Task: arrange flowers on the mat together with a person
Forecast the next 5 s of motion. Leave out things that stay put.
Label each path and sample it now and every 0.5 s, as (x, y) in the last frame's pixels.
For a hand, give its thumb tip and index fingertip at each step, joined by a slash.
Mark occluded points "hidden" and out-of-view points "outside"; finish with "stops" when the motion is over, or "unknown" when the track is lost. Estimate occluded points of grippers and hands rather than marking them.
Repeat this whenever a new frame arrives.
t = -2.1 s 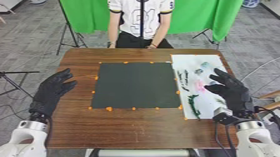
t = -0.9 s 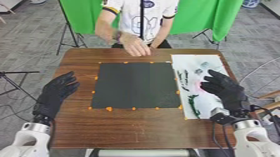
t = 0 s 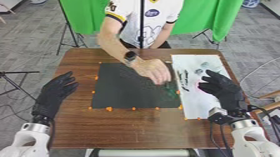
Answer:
leafy green stem: (170, 91) (111, 97) stops
right black-gloved robot hand: (198, 88)/(199, 84) (199, 88)/(200, 84) (199, 88)/(200, 84) (200, 89)/(201, 85) (207, 87)/(209, 81) (225, 83)/(231, 78) (242, 87)/(254, 84) (240, 100)/(254, 95) (238, 106)/(250, 103) (234, 107)/(245, 103) (231, 106)/(242, 103)
human hand with wristwatch on the left: (169, 78)/(167, 83) (115, 89)/(112, 92) (115, 91)/(112, 94) (117, 60)/(114, 64) outside outside outside outside outside outside outside

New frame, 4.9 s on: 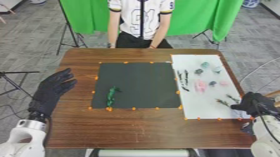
thin three-branched sprig: (231, 105) (231, 105) (231, 105) (232, 105) (234, 104) (212, 101) (158, 100) (140, 93) (142, 94) (137, 96) (134, 96)
left black-gloved robot hand: (74, 86)/(77, 81) (74, 86)/(77, 81) (74, 86)/(77, 81) (74, 86)/(77, 81) (75, 86)/(77, 81) (75, 87)/(77, 82) (74, 89)/(77, 84) (75, 91)/(77, 86) stops
right black-gloved robot hand: (231, 107)/(242, 103) (234, 104)/(242, 100) (234, 101)/(243, 98) (232, 104)/(243, 101) (234, 106)/(241, 102) (212, 100)/(217, 96) (156, 99)/(159, 95) (140, 91)/(141, 87) (141, 92)/(143, 87) (136, 95)/(138, 89) (136, 92)/(138, 86)

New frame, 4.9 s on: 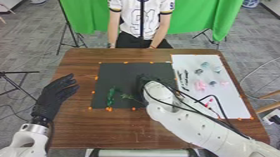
left black-gloved robot hand: (77, 91)/(79, 86) (76, 92)/(78, 87) (75, 92)/(78, 87) (75, 92)/(78, 87) (75, 92)/(78, 87) (75, 92)/(78, 87) (71, 91)/(73, 85) (66, 89)/(68, 83) (66, 88)/(68, 82) (68, 88)/(71, 83) (70, 90)/(72, 84)
right black-gloved robot hand: (137, 93)/(138, 87) (133, 88)/(140, 81) (134, 88)/(144, 82) (134, 89)/(143, 87) (130, 89)/(139, 90) (126, 89)/(135, 93) (159, 80)/(163, 80) (203, 67)/(203, 62) (222, 78)/(223, 72) (221, 85)/(222, 80) (215, 87)/(216, 81)
human hand with wristwatch on the left: outside outside outside outside outside outside outside outside outside (144, 43)/(143, 47) (174, 71)/(176, 74)

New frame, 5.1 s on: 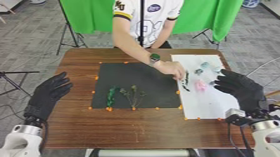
dark green V-shaped stem: (184, 81) (167, 89) (156, 95) stops
large pink flower: (200, 86) (200, 86) (200, 86) (200, 86) (200, 86) (200, 86) (201, 86) (201, 87) (202, 88) (186, 86) (143, 80)
left black-gloved robot hand: (70, 90)/(72, 84) (69, 91)/(72, 85) (69, 92)/(71, 87) (70, 93)/(72, 87) (70, 92)/(72, 86) (70, 92)/(72, 86) (70, 92)/(72, 86) (69, 91)/(72, 86) (69, 91)/(71, 86) (67, 91)/(70, 86) (64, 91)/(66, 86)
right black-gloved robot hand: (214, 87)/(215, 82) (211, 85)/(212, 80) (209, 84)/(209, 80) (208, 85)/(208, 80) (207, 85)/(206, 81) (206, 85)/(206, 77) (207, 86)/(208, 72) (205, 88)/(205, 78) (203, 90)/(201, 83) (185, 88)/(183, 84) (143, 81)/(140, 76)
human hand with wristwatch on the left: (181, 76)/(182, 79) (165, 85)/(165, 89) (154, 91)/(153, 97) (145, 66)/(143, 72) (131, 28)/(131, 33) outside outside outside outside outside outside

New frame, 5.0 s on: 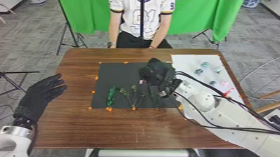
large pink flower: (143, 80) (115, 86) (99, 90) (100, 93) (103, 97) stops
small blue flower: (213, 83) (213, 83) (213, 83) (213, 83) (213, 83) (213, 83) (213, 83) (213, 83) (211, 83) (206, 82) (202, 82)
left black-gloved robot hand: (64, 91)/(66, 86) (64, 89)/(66, 83) (65, 87)/(68, 81) (68, 86)/(70, 81) (69, 85)/(71, 80) (68, 87)/(70, 81) (66, 90)/(68, 84) (69, 91)/(71, 85) (75, 91)/(78, 86) stops
right black-gloved robot hand: (143, 81)/(140, 76) (113, 87)/(108, 81) (97, 91)/(90, 86) (95, 91)/(87, 85) (93, 87)/(86, 78) (103, 75)/(98, 64) (154, 67)/(148, 58) (207, 78)/(206, 73) (217, 89)/(217, 85) (215, 92)/(215, 87) (213, 94)/(212, 90)
human hand with wristwatch on the left: outside outside outside outside outside outside outside outside (136, 48)/(135, 53) (164, 60)/(163, 65) (192, 72)/(191, 77)

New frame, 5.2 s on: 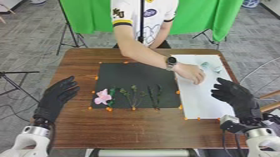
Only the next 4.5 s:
small blue flower: (200, 82) (141, 76) (114, 82) stops
small pink flower: hidden hidden hidden hidden (224, 83) (224, 83) (225, 83) (225, 83) hidden (145, 71)
right black-gloved robot hand: (212, 95)/(211, 91) (207, 94)/(207, 90) (204, 94)/(203, 90) (208, 90)/(207, 83) (218, 80)/(217, 69) (222, 79)/(221, 67) (222, 83)/(222, 73) (221, 88)/(223, 80) (216, 87)/(216, 82) (173, 79)/(170, 74)
human hand with wristwatch on the left: (203, 77)/(202, 81) (146, 73)/(143, 77) (118, 65)/(115, 68) (116, 40)/(113, 45) outside outside outside outside outside outside

